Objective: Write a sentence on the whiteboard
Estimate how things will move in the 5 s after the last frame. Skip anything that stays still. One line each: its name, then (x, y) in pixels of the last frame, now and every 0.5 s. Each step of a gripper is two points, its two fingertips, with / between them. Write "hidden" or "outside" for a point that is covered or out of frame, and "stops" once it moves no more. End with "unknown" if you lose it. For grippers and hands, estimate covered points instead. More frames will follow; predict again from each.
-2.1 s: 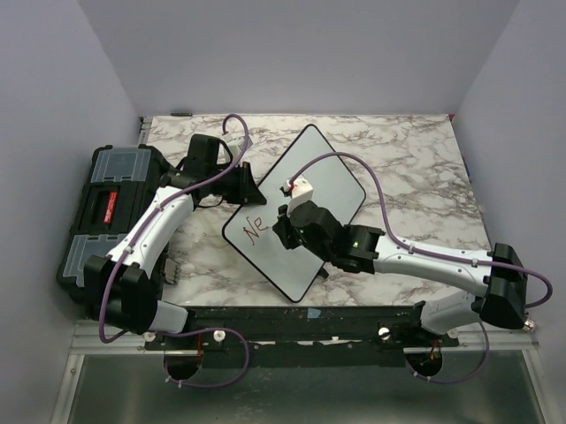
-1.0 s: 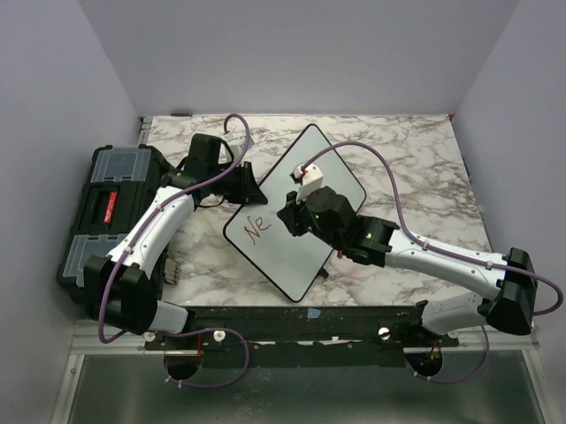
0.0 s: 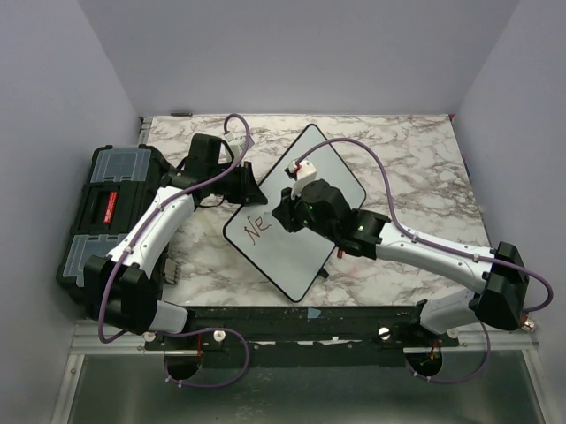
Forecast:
red whiteboard marker: (290, 213) (295, 218) (296, 218) (294, 213) (297, 212) (300, 210) (296, 198) (307, 190) (313, 204) (307, 233) (295, 242)
robot's right gripper: (274, 211)/(277, 209) (281, 218)/(283, 216) (278, 213)/(281, 212) (275, 203)/(278, 202) (284, 210)/(286, 209) (286, 209)/(289, 208) (278, 192)/(281, 191) (288, 177)/(291, 176) (305, 201)/(308, 200) (292, 234)/(294, 232) (273, 255)/(275, 253)

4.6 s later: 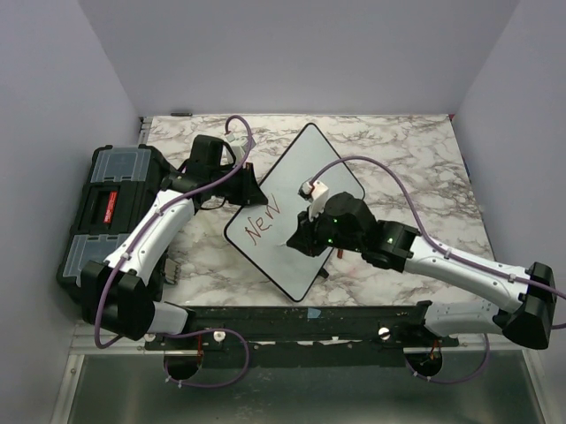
red whiteboard marker: (306, 238) (291, 243) (283, 242) (288, 247) (291, 251) (290, 250) (287, 243) (295, 244) (296, 250) (291, 254) (295, 247)
robot's right gripper: (288, 242)/(290, 240) (272, 255)/(274, 253) (265, 245)/(267, 243) (269, 248)/(271, 246) (277, 256)/(279, 254) (272, 252)/(274, 250) (270, 243)/(273, 241) (279, 243)/(282, 241) (279, 254)/(281, 252) (274, 258)/(276, 256) (278, 246)/(280, 244)

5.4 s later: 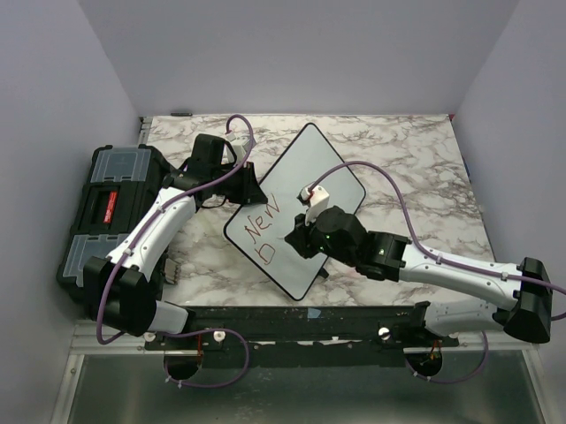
red whiteboard marker: (303, 238) (299, 239) (297, 240) (299, 238) (298, 236) (295, 237) (297, 243) (303, 244) (306, 233) (307, 230) (306, 227)
robot's right gripper: (287, 236)/(289, 235) (281, 238)/(284, 236) (280, 238)/(282, 237) (283, 234)/(286, 232) (281, 234)/(284, 232) (276, 236)/(278, 234) (281, 242)/(283, 241) (286, 241)/(289, 240) (291, 228)/(293, 226) (293, 223)/(296, 222) (291, 222)/(294, 220)

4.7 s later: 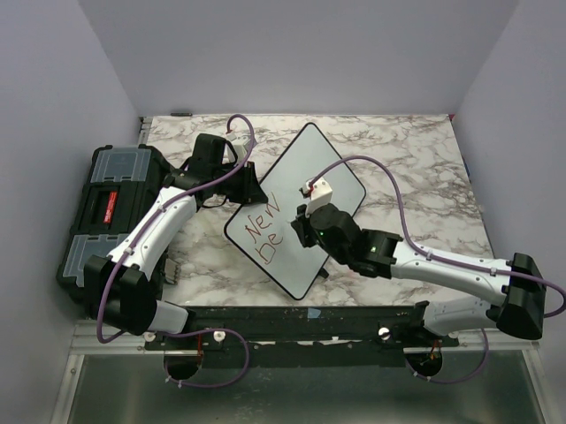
robot's right gripper: (293, 221)/(296, 220) (289, 221)/(291, 219) (282, 223)/(285, 221) (284, 231)/(286, 229) (288, 227)/(291, 226) (285, 220)/(288, 219) (291, 227)/(294, 226) (296, 235)/(299, 233) (296, 235)/(298, 234) (294, 216)/(297, 215) (290, 217)/(293, 215)

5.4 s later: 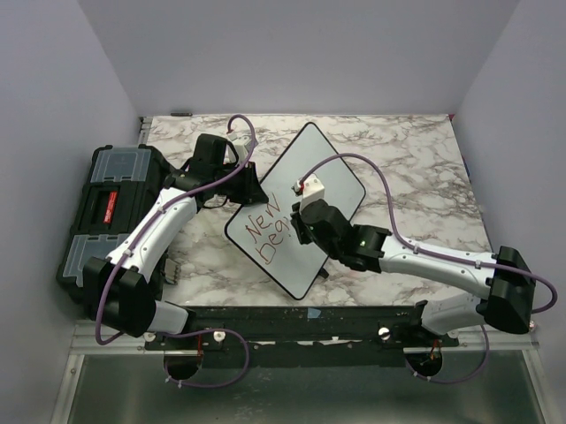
red whiteboard marker: (307, 226) (314, 234) (308, 228) (302, 222) (302, 221) (305, 219) (310, 216) (312, 216) (318, 225) (317, 222) (312, 212)
robot's right gripper: (293, 220)/(296, 219) (301, 228)/(304, 227) (294, 215)/(297, 213) (286, 216)/(289, 214) (289, 214)/(291, 213) (292, 211)/(295, 210) (298, 208)/(301, 207) (297, 211)/(300, 210) (303, 220)/(306, 219) (301, 218)/(304, 217) (297, 207)/(299, 207)

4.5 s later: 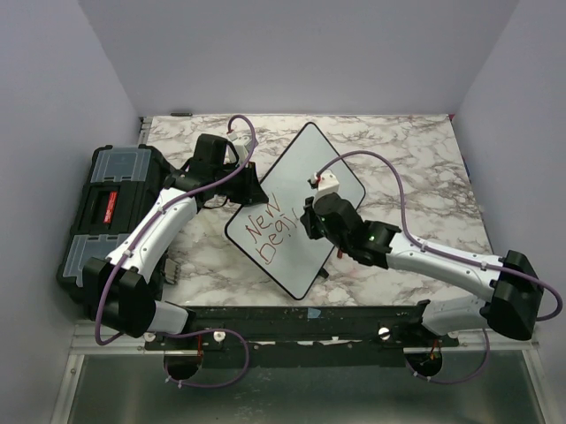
red whiteboard marker: (317, 222) (312, 211) (314, 207) (319, 211) (320, 206) (321, 197) (322, 199) (329, 208) (328, 203) (328, 198) (327, 193)
robot's right gripper: (301, 218)/(304, 217) (297, 207)/(299, 206) (300, 202)/(303, 201) (307, 207)/(309, 206) (311, 207)/(313, 206) (310, 192)/(313, 191) (311, 196)/(314, 195) (317, 204)/(319, 204) (310, 195)/(313, 194) (310, 186)/(313, 185) (316, 191)/(319, 190)

